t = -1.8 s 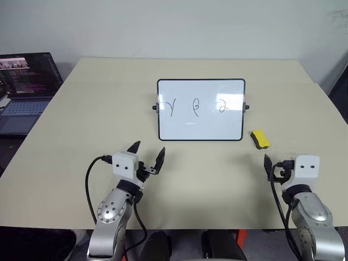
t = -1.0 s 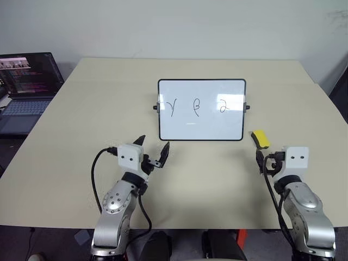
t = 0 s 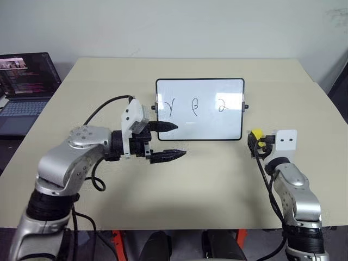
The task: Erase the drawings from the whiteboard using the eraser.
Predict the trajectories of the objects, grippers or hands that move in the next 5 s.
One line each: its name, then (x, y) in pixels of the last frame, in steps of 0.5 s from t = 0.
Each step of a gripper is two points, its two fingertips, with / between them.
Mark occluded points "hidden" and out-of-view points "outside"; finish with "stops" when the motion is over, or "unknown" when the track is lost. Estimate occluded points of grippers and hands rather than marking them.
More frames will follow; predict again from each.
left gripper: (178, 127)/(186, 152) (169, 117)/(176, 142) (164, 112)/(171, 137) stops

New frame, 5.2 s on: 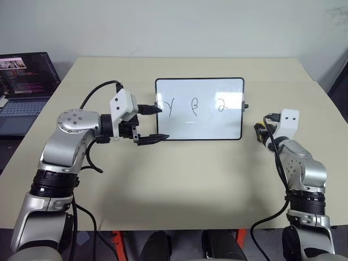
yellow and black eraser: (264, 130) (247, 102) (229, 92) (222, 93) (227, 105) (231, 116) (227, 96) (221, 97) (224, 103) (232, 113) (238, 119)
right gripper: (256, 125)/(270, 123) (238, 99)/(252, 96) (221, 91)/(235, 86) (215, 92)/(228, 87) (219, 104)/(233, 99) (224, 116)/(237, 111) (219, 95)/(233, 91) (213, 96)/(227, 92) (217, 101)/(230, 97) (225, 111)/(238, 107) (231, 119)/(244, 114)

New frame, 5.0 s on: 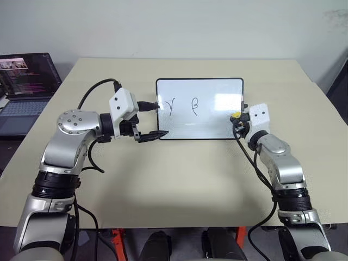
yellow and black eraser: (238, 119) (228, 111) (228, 111) (208, 102) (185, 75) (195, 96) (205, 112) (204, 108) (192, 99) (196, 110) (200, 119)
left gripper: (160, 107)/(169, 132) (161, 108)/(170, 133) (160, 108)/(169, 133) (146, 109)/(159, 132) (149, 106)/(162, 130) (150, 106)/(163, 130) stops
right gripper: (231, 119)/(244, 114) (220, 110)/(234, 105) (220, 109)/(234, 105) (200, 101)/(214, 96) (178, 75)/(191, 69) (189, 96)/(201, 90) (198, 112)/(210, 106) (197, 109)/(209, 103) (186, 101)/(198, 95) (190, 113)/(202, 106) (195, 123)/(206, 116)

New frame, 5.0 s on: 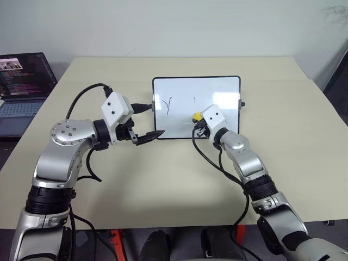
yellow and black eraser: (200, 119) (192, 89) (197, 91) (197, 107) (208, 106) (209, 96) (198, 93) (180, 91) (164, 91) (170, 107) (178, 113)
left gripper: (152, 107)/(165, 130) (152, 105)/(165, 130) (152, 106)/(165, 130) (152, 106)/(165, 130) (152, 107)/(165, 130) (150, 111)/(164, 133) (143, 111)/(158, 132) (138, 112)/(154, 133) (133, 113)/(150, 134) stops
right gripper: (195, 123)/(206, 116) (186, 92)/(198, 85) (191, 93)/(203, 86) (191, 110)/(203, 103) (202, 109)/(214, 102) (202, 97)/(215, 90) (191, 94)/(204, 88) (173, 94)/(185, 86) (158, 95)/(169, 88) (165, 110)/(176, 103) (173, 117)/(184, 109)

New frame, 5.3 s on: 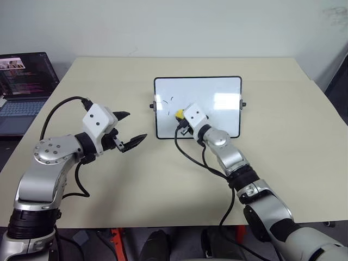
yellow and black eraser: (183, 116) (174, 99) (167, 100) (162, 100) (160, 103) (163, 106) (168, 106) (174, 105) (180, 104) (172, 94) (165, 95)
right gripper: (178, 121)/(189, 113) (168, 102)/(180, 95) (161, 102)/(173, 95) (156, 102)/(167, 95) (154, 105)/(166, 98) (157, 108)/(169, 101) (162, 109)/(173, 101) (168, 108)/(179, 101) (175, 108)/(185, 101) (166, 96)/(177, 89) (159, 97)/(170, 90)

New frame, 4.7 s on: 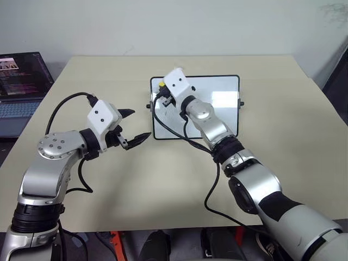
yellow and black eraser: (166, 88) (164, 100) (170, 102) (177, 103) (181, 105) (175, 108) (169, 110) (167, 113) (169, 112) (177, 113) (184, 114)
left gripper: (135, 111)/(152, 133) (135, 113)/(151, 134) (135, 112)/(151, 133) (135, 112)/(152, 133) (135, 112)/(152, 133) (134, 115)/(151, 136) (133, 119)/(150, 139) (130, 117)/(148, 137) (130, 116)/(148, 137) (130, 114)/(148, 135) (130, 113)/(147, 134)
right gripper: (160, 90)/(171, 83) (158, 101)/(170, 94) (165, 104)/(176, 97) (172, 107)/(183, 99) (176, 109)/(186, 102) (170, 112)/(181, 104) (165, 115)/(175, 107) (163, 119)/(173, 110) (165, 119)/(175, 109) (173, 119)/(183, 110) (180, 121)/(190, 111)

